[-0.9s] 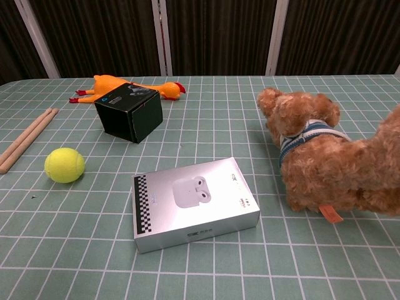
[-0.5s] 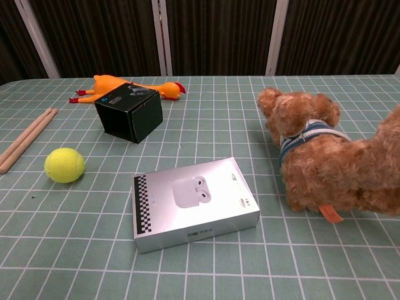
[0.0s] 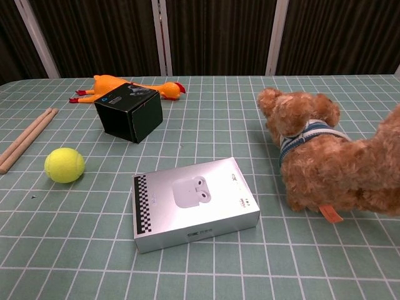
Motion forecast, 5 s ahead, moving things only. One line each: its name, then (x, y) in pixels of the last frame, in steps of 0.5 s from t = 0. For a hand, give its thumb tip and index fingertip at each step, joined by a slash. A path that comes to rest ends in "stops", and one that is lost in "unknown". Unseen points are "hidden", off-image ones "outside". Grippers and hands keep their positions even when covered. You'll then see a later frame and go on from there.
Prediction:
yellow tennis ball: (64, 165) (64, 165) (70, 162) (78, 157) (89, 146) (100, 136) (117, 128) (127, 120) (129, 115) stops
five-fingered robot hand: outside (3, 215)/(0, 206) (33, 211)/(31, 202) (57, 203)/(56, 193) (71, 187)/(70, 178) (83, 178)/(84, 167) (92, 172)/(97, 159) (96, 169)/(102, 156) (85, 168)/(100, 146) (68, 166)/(97, 131) outside

